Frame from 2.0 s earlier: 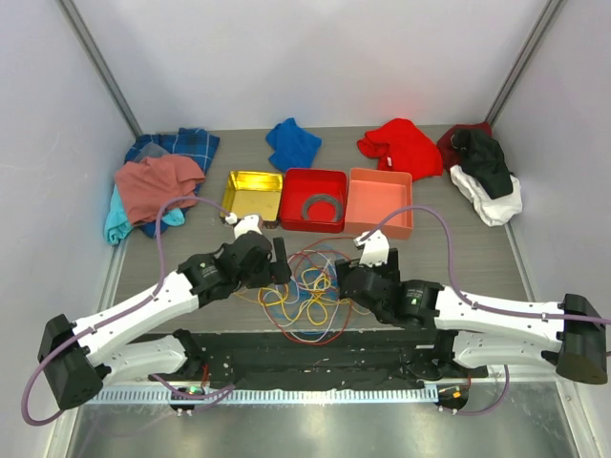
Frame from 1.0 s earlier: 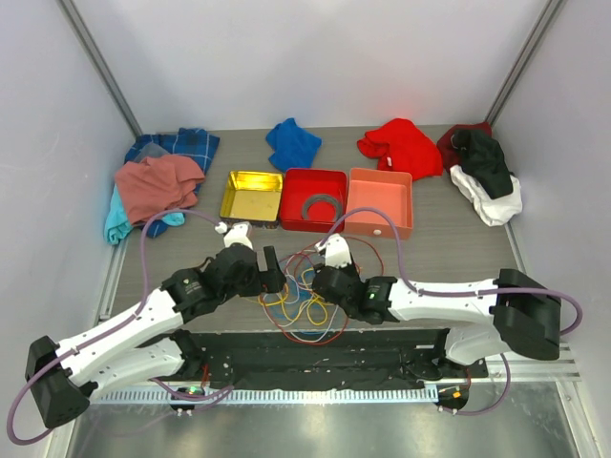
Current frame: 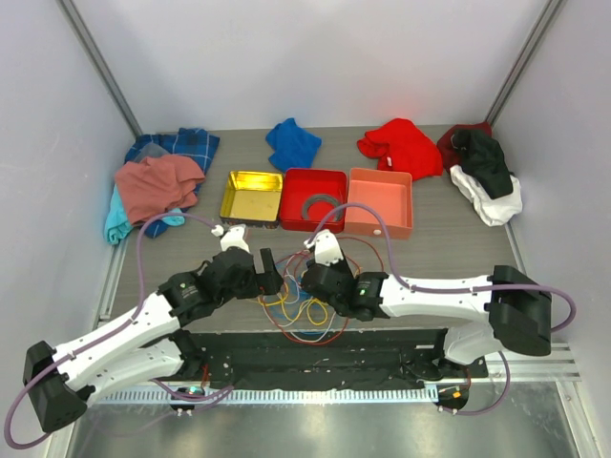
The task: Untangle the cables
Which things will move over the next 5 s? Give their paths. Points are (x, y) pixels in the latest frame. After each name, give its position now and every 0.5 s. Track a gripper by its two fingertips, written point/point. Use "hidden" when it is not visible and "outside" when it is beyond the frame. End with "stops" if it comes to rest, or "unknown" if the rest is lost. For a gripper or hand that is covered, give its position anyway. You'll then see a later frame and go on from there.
robot's left gripper: (249, 282)/(281, 279) (243, 280)/(275, 275) (226, 270)/(257, 262) (229, 271)/(261, 264) (233, 274)/(265, 267) (236, 276)/(268, 270) (236, 276)/(267, 269) (235, 276)/(267, 269) (235, 278)/(266, 271) (236, 280)/(267, 273) (238, 281)/(270, 275)
robot's right gripper: (324, 275)/(337, 269) (334, 274)/(346, 269) (324, 260)/(340, 254) (314, 267)/(329, 260) (323, 277)/(337, 270) (339, 275)/(348, 271) (344, 255)/(344, 255) (339, 239)/(360, 233) (333, 256)/(355, 247) (338, 277)/(358, 266) (342, 273)/(354, 267)

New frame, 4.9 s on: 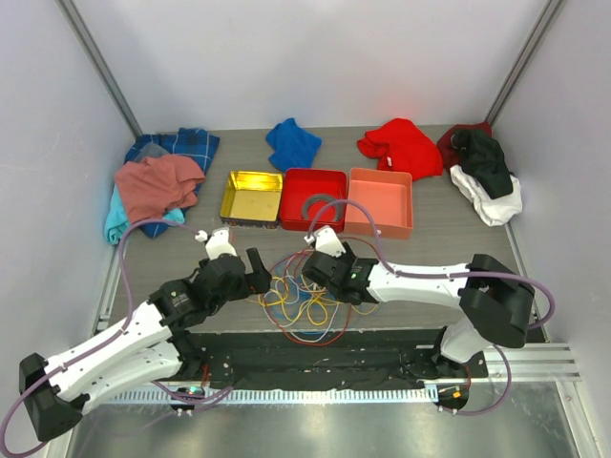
red cable: (319, 283) (319, 283) (319, 283) (319, 283) (319, 283) (319, 283) (321, 283) (323, 271) (331, 234) (340, 186) (342, 176)
robot's left gripper: (237, 281)/(269, 275) (238, 281)/(270, 275) (242, 279)/(274, 273) (265, 270)/(297, 266) (259, 277)/(291, 273) (255, 278)/(286, 274) (254, 279)/(286, 275) (254, 278)/(285, 274) (251, 258)/(283, 253) (241, 248)/(272, 242) (254, 240)/(282, 239)
robot's right gripper: (338, 274)/(353, 266) (354, 262)/(354, 262) (351, 250)/(361, 248) (339, 276)/(352, 269) (337, 286)/(349, 278) (337, 275)/(349, 268) (344, 266)/(347, 265) (348, 240)/(348, 240) (354, 197)/(354, 197) (374, 107)/(374, 107) (376, 104)/(376, 104)

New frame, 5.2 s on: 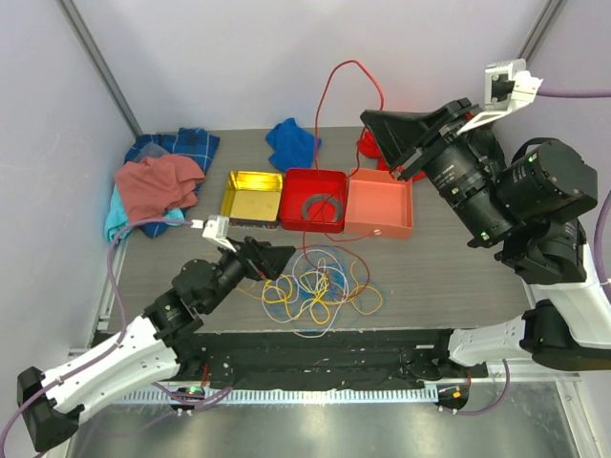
red cable: (340, 182) (335, 184) (339, 192) (337, 206) (329, 193) (319, 141) (303, 111) (281, 116) (272, 120) (270, 137) (270, 138)
robot's left gripper: (270, 242)/(293, 246) (296, 238)/(316, 247) (317, 229)/(325, 232) (324, 214)/(340, 220) (330, 189)/(331, 189) (300, 96)/(302, 96) (285, 56)/(286, 56) (278, 44)/(280, 44) (280, 48)/(282, 48) (278, 71)/(280, 71) (277, 70)/(278, 70)
robot's right gripper: (367, 112)/(367, 112) (362, 118)/(362, 118) (363, 127)/(363, 127) (365, 141)/(365, 141) (359, 162)/(385, 156) (379, 193)/(406, 190) (346, 239)/(372, 231) (294, 268)/(316, 254) (274, 278)/(289, 266) (281, 242)/(288, 238) (266, 274)/(281, 260)

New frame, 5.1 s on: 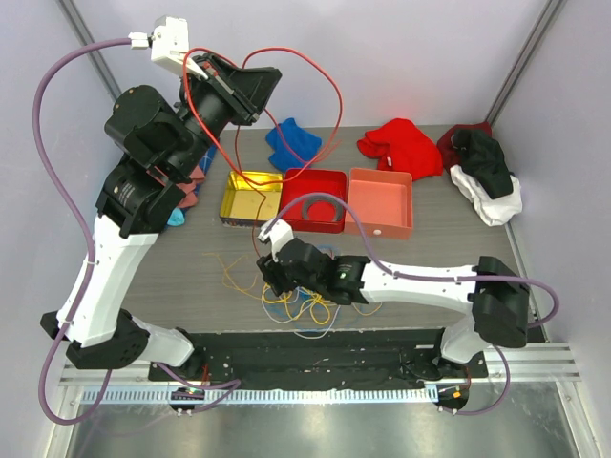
red cable: (270, 138) (269, 139) (282, 119) (296, 122) (302, 127) (299, 124) (296, 121) (297, 124) (302, 132) (310, 134) (311, 128)
robot's left gripper: (277, 70)/(279, 70) (275, 77)/(276, 77) (275, 82)/(277, 81) (302, 108)/(303, 107) (296, 131)/(298, 130) (291, 130)/(293, 129) (287, 120)/(289, 119) (290, 127)/(291, 127) (286, 133)/(288, 132) (288, 137)/(290, 136) (289, 120)/(291, 119)
robot's right gripper: (266, 278)/(281, 264) (286, 256)/(286, 256) (315, 165)/(315, 165) (320, 163)/(320, 163) (308, 166)/(308, 166) (302, 160)/(302, 160) (301, 137)/(301, 137) (303, 159)/(312, 159) (312, 192)/(326, 192) (325, 192)/(340, 192) (340, 183)/(356, 184)

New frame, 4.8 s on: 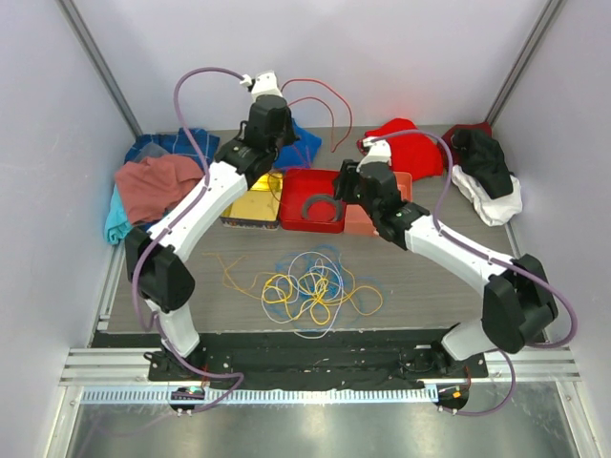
red cable: (308, 131) (317, 122) (332, 118) (358, 121) (378, 128) (366, 151) (347, 164) (333, 163) (318, 162) (314, 171) (311, 180)
robot's left gripper: (289, 125)/(291, 125) (294, 121)/(296, 121) (325, 102)/(327, 101) (362, 118)/(363, 117) (388, 107)/(389, 106) (382, 140)/(383, 139) (338, 159)/(340, 158) (311, 146)/(312, 145) (296, 154)/(298, 154) (293, 176)/(294, 176) (282, 189)/(285, 190)
robot's right gripper: (334, 182)/(350, 182) (353, 195)/(369, 196) (371, 192)/(387, 194) (380, 199)/(396, 202) (398, 200)/(413, 204) (405, 205)/(420, 209) (405, 208)/(421, 212) (406, 209)/(421, 213) (404, 210)/(419, 214) (401, 212)/(417, 216) (397, 214)/(413, 217)

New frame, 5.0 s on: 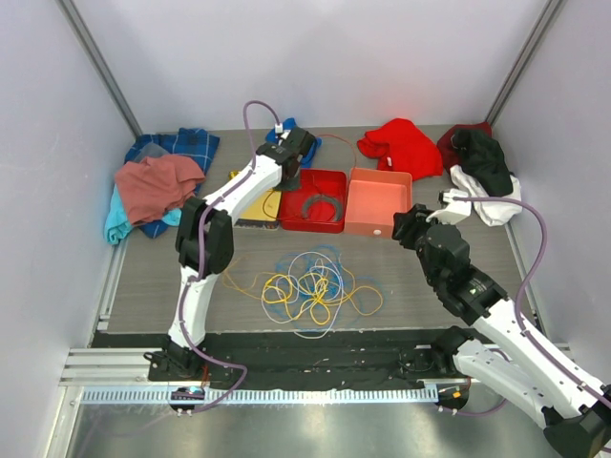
red cable: (311, 180) (313, 186) (312, 187) (310, 188) (310, 188) (310, 188) (321, 187) (323, 192) stops
robot's left gripper: (281, 189)/(285, 190) (290, 173)/(310, 175) (277, 176)/(301, 176) (253, 184)/(275, 177) (261, 185)/(278, 180) (267, 192)/(267, 192) (308, 167)/(308, 167) (306, 196)/(312, 195) (286, 170)/(312, 166) (261, 190)/(288, 184) (246, 215)/(273, 210)
robot's right gripper: (397, 214)/(412, 218) (396, 215)/(411, 218) (392, 217)/(407, 220) (386, 220)/(401, 223) (386, 219)/(400, 222) (386, 219)/(400, 222) (384, 220)/(399, 222) (384, 220)/(399, 222) (383, 220)/(397, 223) (348, 177)/(365, 183) (342, 147)/(358, 152)

